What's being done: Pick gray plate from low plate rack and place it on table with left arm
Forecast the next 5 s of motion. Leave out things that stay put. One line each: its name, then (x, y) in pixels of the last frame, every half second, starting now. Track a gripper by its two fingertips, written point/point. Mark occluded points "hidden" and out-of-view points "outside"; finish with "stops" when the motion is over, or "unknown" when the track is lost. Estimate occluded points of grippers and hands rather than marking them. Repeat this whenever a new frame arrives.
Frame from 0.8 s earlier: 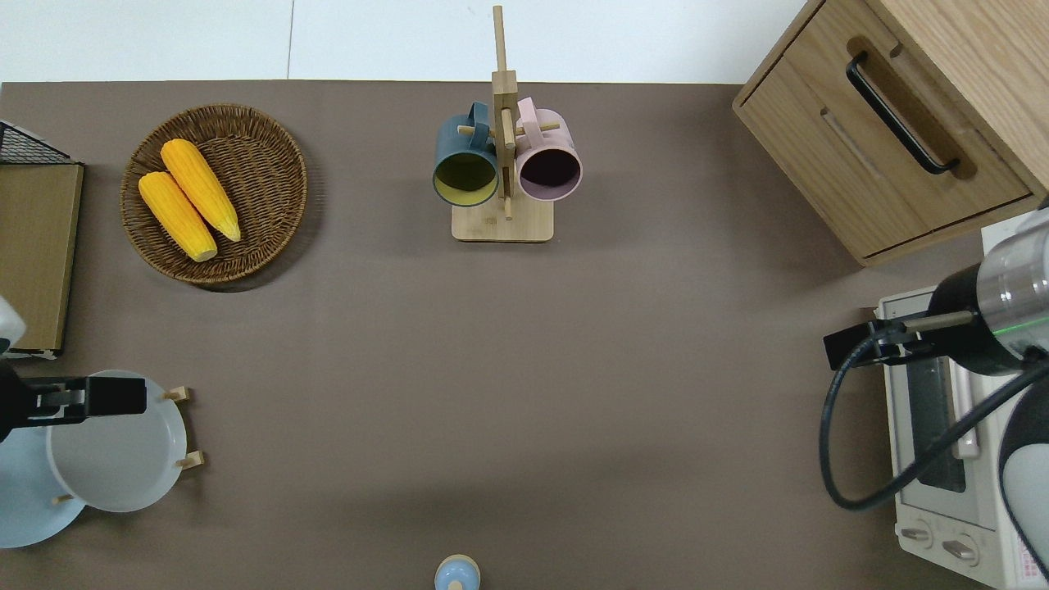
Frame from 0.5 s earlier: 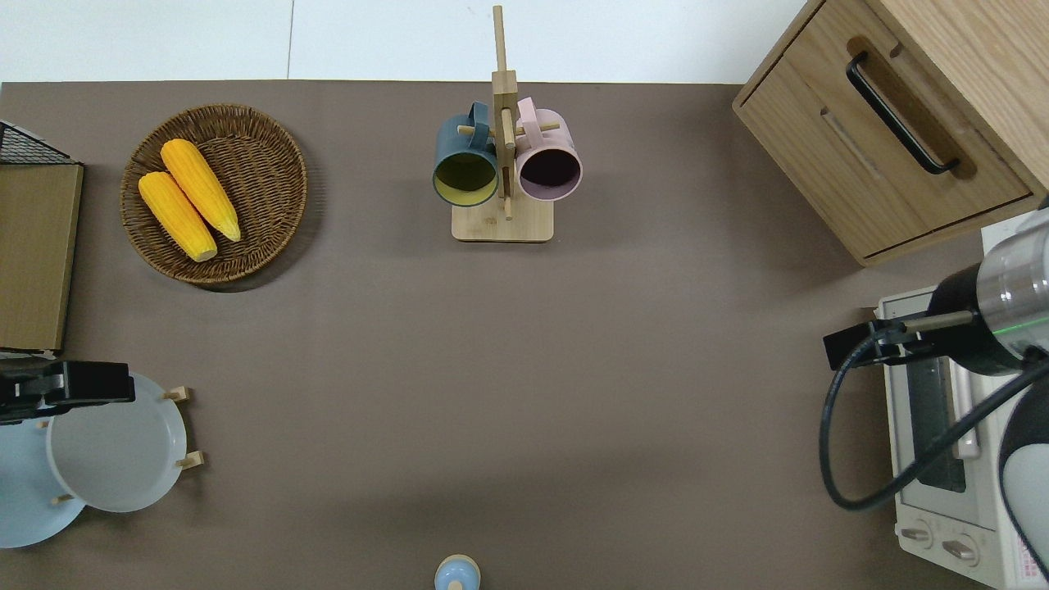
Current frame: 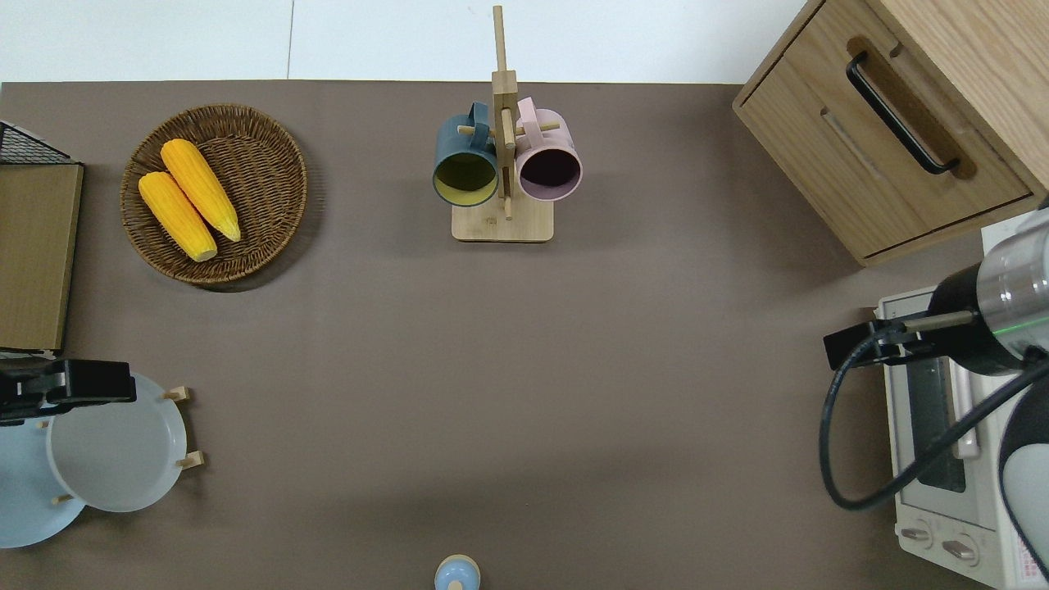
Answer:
gray plate: (116, 441) (116, 441) (116, 441) (116, 441) (116, 441) (116, 441) (112, 438) (93, 440) (157, 432) (233, 432) (305, 435)
robot's left gripper: (129, 392)/(25, 414) (111, 402)/(2, 424) (83, 422)/outside (83, 431)/outside (96, 446)/(38, 454) (85, 447)/(44, 453) (68, 445)/(54, 447) (32, 449)/(18, 452) (89, 440)/(75, 443) (203, 427)/(192, 430) (276, 437)/(266, 439)

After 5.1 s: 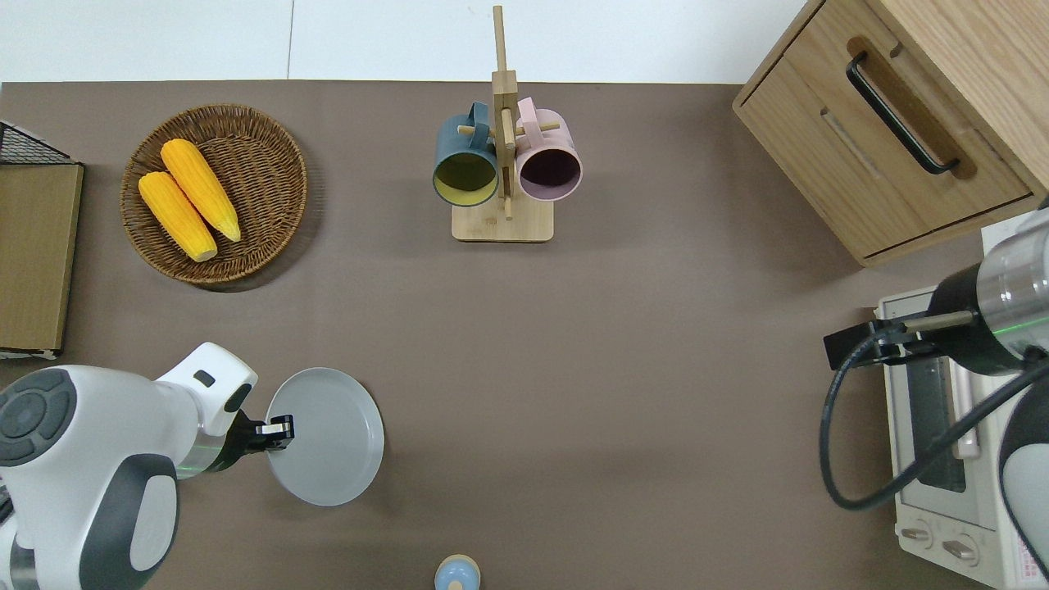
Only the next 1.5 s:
gray plate: (325, 436) (341, 439) stops
robot's left gripper: (282, 443)/(273, 445) (305, 447)/(264, 456) (292, 422)/(225, 436) (197, 389)/(116, 410)

